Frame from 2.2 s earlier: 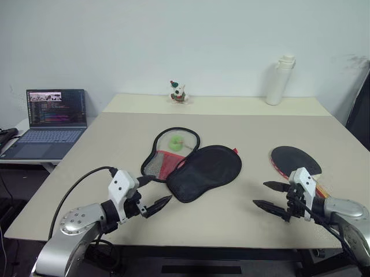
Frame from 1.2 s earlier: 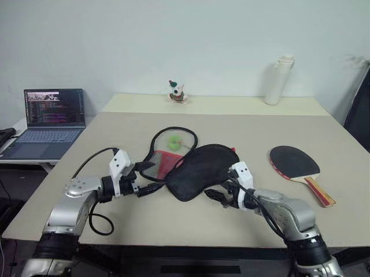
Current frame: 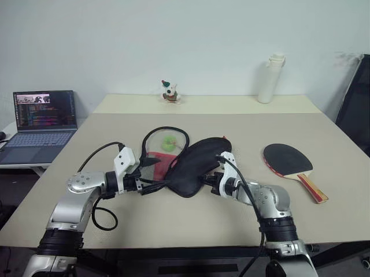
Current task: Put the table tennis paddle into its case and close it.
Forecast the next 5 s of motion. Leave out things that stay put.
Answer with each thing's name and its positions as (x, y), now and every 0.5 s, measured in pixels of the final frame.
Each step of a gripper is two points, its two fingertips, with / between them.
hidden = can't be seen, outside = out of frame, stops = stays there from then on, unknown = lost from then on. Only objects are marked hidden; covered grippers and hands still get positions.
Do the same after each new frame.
black and red paddle case: (186, 162) (204, 160) (215, 158) (217, 158) (218, 159) (218, 159) (217, 159) (215, 159) (218, 158) (221, 160) (221, 160)
green plush zipper charm: (169, 143) (180, 145) (189, 146) (192, 146) stops
left gripper: (168, 182)/(161, 160) (183, 184)/(174, 162) (191, 184)/(183, 161) (194, 184)/(186, 161) (198, 183)/(190, 159) (203, 180)/(195, 156) (199, 180)/(191, 157) (197, 181)/(189, 159) (196, 181)/(188, 159) (197, 182)/(189, 159) (201, 181)/(194, 158)
right gripper: (198, 179)/(201, 177) (229, 174)/(231, 171) (246, 169)/(248, 167) (257, 158)/(263, 153) (270, 159)/(284, 152) (276, 177)/(294, 172) (249, 177)/(266, 175) (246, 177)/(254, 174) (255, 173)/(257, 170) (263, 170)/(268, 167) (277, 176)/(289, 173)

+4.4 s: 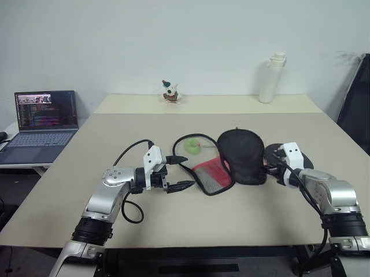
table tennis paddle: (294, 167) (294, 167) (294, 167) (280, 162) (258, 153) (236, 144) (234, 143) (237, 145) (239, 150) stops
left gripper: (196, 182)/(188, 159) (200, 181)/(193, 158) (204, 181)/(198, 157) (203, 181)/(196, 157) (200, 182)/(192, 158) (197, 183)/(188, 160) (197, 183)/(188, 160) (198, 183)/(188, 159) (198, 182)/(189, 159) (187, 179)/(180, 163) (176, 177)/(172, 168)
right gripper: (261, 168)/(264, 166) (274, 175)/(284, 172) (288, 182)/(305, 178) (278, 177)/(292, 174) (259, 170)/(270, 167) (241, 163)/(248, 160) (237, 162)/(244, 159) (239, 163)/(246, 160) (239, 164)/(248, 161) (235, 170)/(246, 161) (230, 175)/(243, 160)

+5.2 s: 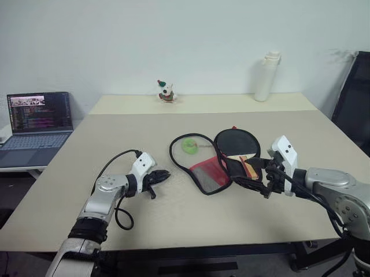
black and red paddle case: (217, 160) (226, 156) (235, 151) (236, 152) (236, 155) (236, 155) (235, 155) (227, 159) (216, 165) (215, 178) (220, 195)
table tennis paddle: (239, 151) (240, 151) (240, 151) (238, 150) (238, 151) (237, 150) (236, 150) (228, 154) (218, 159) (217, 171) (222, 186)
green plush zipper charm: (189, 146) hidden hidden hidden (188, 145) (187, 146) (186, 146) (185, 147) (184, 148) (185, 151) (188, 156)
left gripper: (171, 174)/(169, 171) (199, 159)/(197, 157) (227, 144)/(225, 143) (223, 143)/(222, 141) (197, 151)/(196, 150) (195, 152)/(194, 151) (193, 153)/(192, 152) (189, 167)/(187, 165) (182, 190)/(181, 187) (177, 205)/(176, 202) (173, 214)/(173, 211)
right gripper: (230, 177)/(244, 161) (238, 179)/(252, 163) (246, 180)/(261, 165) (249, 168)/(264, 158) (247, 156)/(263, 152) (245, 157)/(259, 158) (244, 159)/(255, 164) (235, 164)/(241, 167) (222, 172)/(227, 172) (221, 185)/(226, 185) (228, 201)/(234, 204)

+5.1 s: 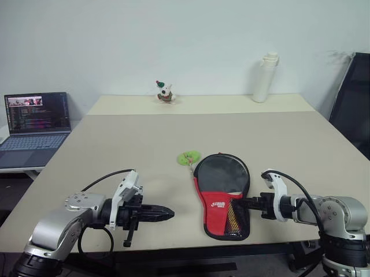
green plush zipper charm: (189, 158) (190, 158) (190, 158) (189, 158) (192, 158) (191, 158) (192, 158) (194, 158) (200, 154) hidden hidden
left gripper: (175, 215)/(174, 212) (177, 215)/(177, 213) (180, 208)/(179, 204) (180, 188)/(177, 182) (185, 163)/(173, 154) (190, 162)/(176, 153) (191, 164)/(182, 157) (192, 164)/(188, 161) (199, 157)/(196, 155) (211, 151)/(208, 149) (217, 145)/(212, 140)
right gripper: (231, 201)/(236, 204) (235, 199)/(239, 202) (235, 196)/(241, 195) (225, 187)/(237, 177) (216, 188)/(229, 174) (209, 191)/(223, 178) (208, 188)/(223, 174) (207, 185)/(220, 174) (207, 188)/(221, 179) (205, 195)/(219, 187) (207, 196)/(221, 188)

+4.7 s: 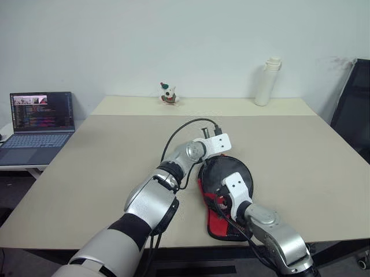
black and red paddle case: (225, 197) (226, 197) (226, 198) (227, 199) (227, 199) (225, 199) (215, 202) (212, 203) (215, 203) stops
table tennis paddle: (227, 188) (228, 189) (228, 189) (229, 190) (229, 190) (227, 190) (215, 193) (212, 194) (215, 194) stops
green plush zipper charm: hidden hidden hidden (215, 151) (215, 151) (213, 151) (202, 154) (198, 155) (201, 155) stops
left gripper: (219, 149)/(216, 148) (216, 141)/(210, 136) (214, 133)/(204, 123) (207, 129)/(194, 118) (193, 144)/(181, 134) (183, 154)/(172, 143) (185, 157)/(174, 146) (187, 161)/(177, 150) (195, 175)/(187, 160) (208, 191)/(198, 174) (212, 196)/(203, 176)
right gripper: (205, 197)/(219, 190) (208, 196)/(223, 186) (211, 194)/(227, 183) (217, 186)/(232, 175) (228, 175)/(239, 170) (232, 167)/(240, 167) (220, 165)/(229, 166) (216, 167)/(225, 166) (220, 168)/(233, 161) (216, 149)/(231, 145) (200, 141)/(214, 138)

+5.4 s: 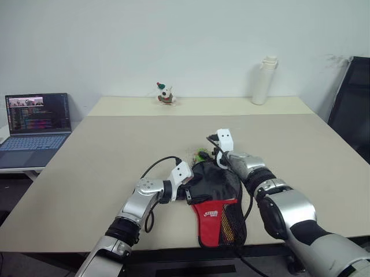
black and red paddle case: (216, 203) (217, 203) (217, 204) (217, 204) (219, 205) (223, 205) (225, 206) (227, 207) stops
table tennis paddle: (216, 194) (217, 194) (217, 195) (217, 196) (219, 197) (223, 197) (225, 198) (227, 199) stops
green plush zipper charm: (202, 155) (198, 155) (198, 149) (216, 143) (234, 144) (254, 155) (269, 189) (278, 226) (280, 258) (277, 271) (257, 269)
left gripper: (213, 197)/(203, 176) (213, 198)/(204, 177) (215, 196)/(205, 175) (216, 195)/(206, 175) (217, 196)/(207, 175) (221, 196)/(211, 175) (223, 196)/(213, 175) (225, 197)/(216, 176) (228, 198)/(219, 177) (228, 199)/(220, 177) (225, 198)/(216, 178)
right gripper: (198, 153)/(212, 151) (195, 157)/(202, 152) (196, 151)/(199, 148) (214, 145)/(217, 142) (232, 146)/(236, 143) (253, 155)/(256, 151) (271, 191)/(273, 188) (278, 230)/(282, 226) (280, 264)/(285, 259) (281, 276)/(285, 272) (271, 232)/(280, 222)

